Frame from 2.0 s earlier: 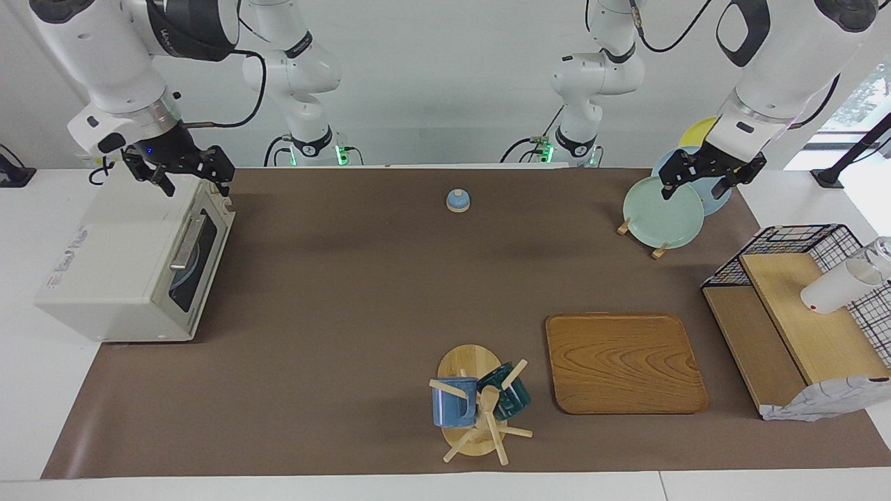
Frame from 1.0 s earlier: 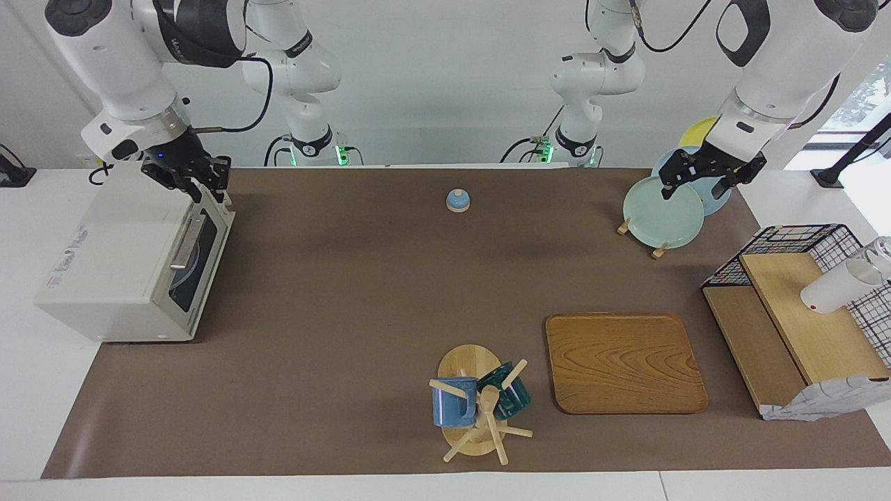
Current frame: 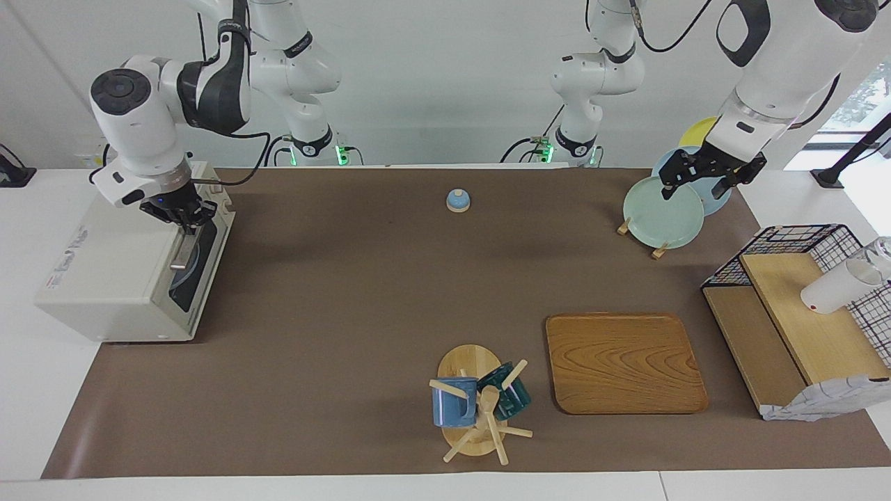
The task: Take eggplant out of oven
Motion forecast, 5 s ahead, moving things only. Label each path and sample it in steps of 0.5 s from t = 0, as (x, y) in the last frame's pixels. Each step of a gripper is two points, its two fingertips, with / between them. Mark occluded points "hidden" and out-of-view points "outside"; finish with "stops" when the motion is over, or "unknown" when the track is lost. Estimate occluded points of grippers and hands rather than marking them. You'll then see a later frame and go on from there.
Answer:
oven door with glass window: (196, 264) (200, 265) (216, 268) (238, 277) stops
light blue plate: hidden hidden (180, 263) (190, 263) (194, 265) (197, 266) (198, 266) (199, 267) (214, 267) (295, 253) (414, 255)
dark purple eggplant: hidden hidden hidden (191, 265) (196, 266) (197, 267) (198, 267) (199, 268) (217, 269) (299, 254) (418, 255)
robot's right gripper: (190, 231)/(190, 231) (203, 236)/(204, 236) (247, 251)/(247, 251) (280, 279)/(280, 279) (281, 285)/(281, 285) (236, 266)/(259, 267) (220, 260)/(242, 263) (226, 267)/(245, 269) (241, 260)/(243, 260) (332, 245)/(333, 245) (463, 246)/(464, 246)

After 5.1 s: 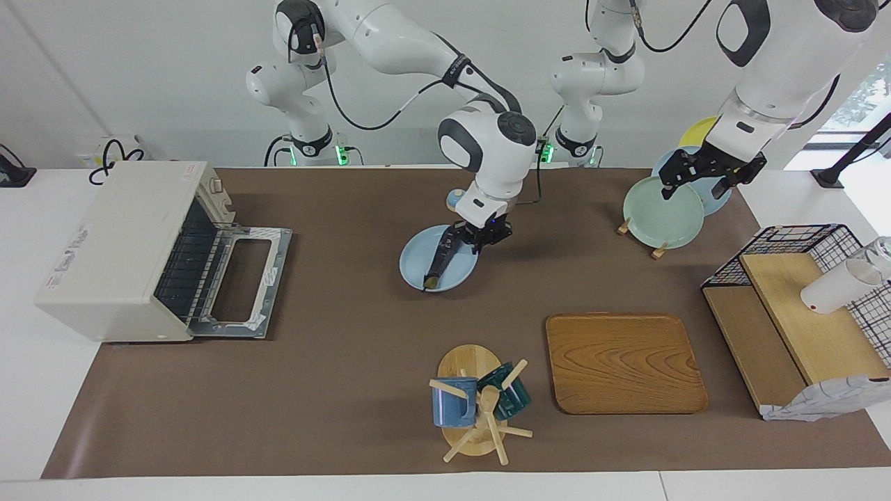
oven door with glass window: (241, 281) (241, 281) (241, 281) (241, 281) (241, 281) (241, 281) (240, 280) (219, 272) (196, 264) stops
light blue plate: (439, 257) (455, 266) stops
dark purple eggplant: (443, 257) (453, 264) (455, 266) (455, 267) (455, 267) (455, 267) (455, 267) (455, 267) (455, 267) (456, 268) (479, 276)
robot's left gripper: (669, 196)/(716, 195) (669, 196)/(716, 195) (669, 196)/(715, 195) (666, 195)/(713, 195) (621, 194)/(669, 199) (500, 227)/(541, 235) (448, 246)/(484, 254) (441, 251)/(476, 258) (439, 253)/(474, 260) (446, 258)/(467, 262) (461, 261)/(476, 263)
robot's right gripper: (474, 252)/(475, 252) (490, 261)/(492, 261) (464, 267)/(484, 267) (358, 277)/(368, 278) (311, 285)/(311, 285) (284, 288)/(284, 288) (281, 288)/(282, 288) (252, 264)/(253, 264) (191, 244)/(191, 244) (187, 203)/(190, 202) (190, 200)/(227, 196)

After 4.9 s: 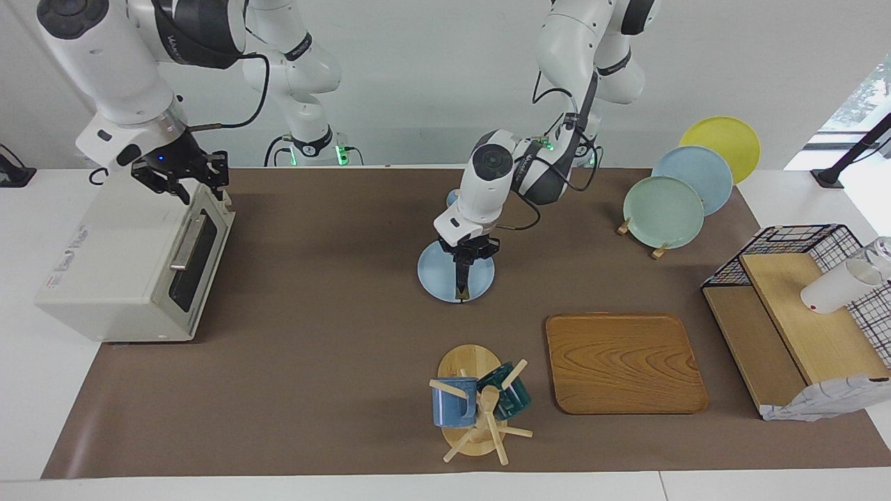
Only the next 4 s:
dark purple eggplant: (462, 273) (546, 291) (634, 322) (637, 352) (636, 361) stops
robot's left gripper: (454, 261)/(469, 264) (533, 273)/(550, 274) (616, 302)/(631, 302) (615, 341)/(631, 341) (618, 343)/(636, 342) (635, 330)/(675, 328) (673, 245)/(716, 244) (658, 208)/(700, 207) (654, 200)/(698, 199)
robot's right gripper: (188, 200)/(217, 196) (195, 193)/(247, 189) (200, 188)/(252, 185) (195, 187)/(246, 184) (188, 188)/(239, 187) (184, 189)/(236, 188) (176, 189)/(227, 189) stops

